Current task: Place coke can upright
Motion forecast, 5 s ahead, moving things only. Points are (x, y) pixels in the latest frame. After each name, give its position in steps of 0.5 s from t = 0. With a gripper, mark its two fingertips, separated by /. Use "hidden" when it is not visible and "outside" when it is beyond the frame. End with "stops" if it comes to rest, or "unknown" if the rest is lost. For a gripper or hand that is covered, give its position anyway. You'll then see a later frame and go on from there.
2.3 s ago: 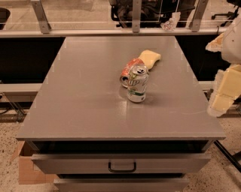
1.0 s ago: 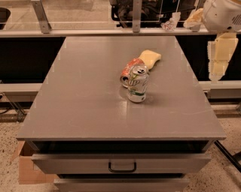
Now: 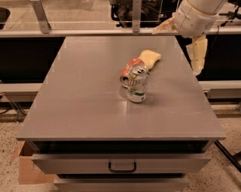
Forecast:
red coke can: (132, 73) (132, 73) (132, 73) (132, 73) (132, 73) (132, 73) (132, 73) (132, 72) (133, 71) (133, 55) (134, 40)
robot gripper: (153, 32)/(196, 73) (144, 31)/(190, 71) (131, 29)/(179, 66) (118, 28)/(166, 62) (112, 37)/(158, 69) (106, 48)/(153, 77) (106, 60)/(148, 81) (111, 69)/(143, 81) (122, 72)/(141, 77) (122, 53)/(139, 65) (125, 34)/(137, 52)

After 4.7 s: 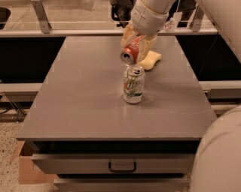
red coke can: (133, 50) (133, 38) (132, 33) (135, 30) (148, 34) (157, 53) (158, 61) (159, 67) (161, 72) (163, 75) (165, 76)
robot gripper: (122, 47)/(139, 61) (125, 30)/(135, 49) (127, 19)/(130, 42) (134, 15)/(132, 37) (152, 18)/(142, 39) (162, 37)/(152, 55) (164, 47)/(153, 63) (167, 53)/(155, 68) (169, 59)/(157, 72) (172, 62)/(159, 75) (173, 63)/(160, 75)

